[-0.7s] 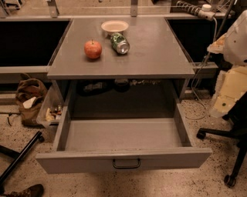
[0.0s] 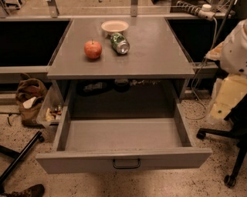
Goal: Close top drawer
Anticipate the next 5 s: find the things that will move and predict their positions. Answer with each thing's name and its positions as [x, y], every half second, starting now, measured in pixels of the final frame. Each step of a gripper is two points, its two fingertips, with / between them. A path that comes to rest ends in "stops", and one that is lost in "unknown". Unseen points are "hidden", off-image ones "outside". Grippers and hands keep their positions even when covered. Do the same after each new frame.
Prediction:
gray drawer with black handle: [123, 127] [123, 127] [123, 127] [123, 127] [123, 127] [123, 127] [123, 127] [123, 127] [123, 125] [123, 119] [123, 114]
white robot gripper with yellow fingers: [206, 56]/[210, 122] [198, 86]/[196, 148] [195, 111]/[193, 173] [194, 127]/[194, 190] [193, 129]/[192, 192] [189, 145]/[188, 195] [183, 156]/[183, 195] [177, 162]/[176, 195] [166, 159]/[166, 195] [152, 152]/[151, 195] [148, 145]/[145, 195]

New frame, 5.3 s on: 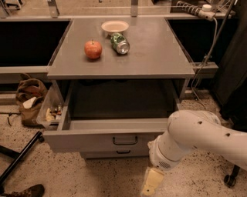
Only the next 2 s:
gray drawer with black handle: [123, 114] [123, 110] [123, 100] [123, 100] [122, 98]
white robot gripper with yellow fingers: [148, 144]/[145, 195] [149, 136]/[145, 183] [142, 122]/[137, 163] [141, 120]/[137, 158] [140, 112]/[138, 145]

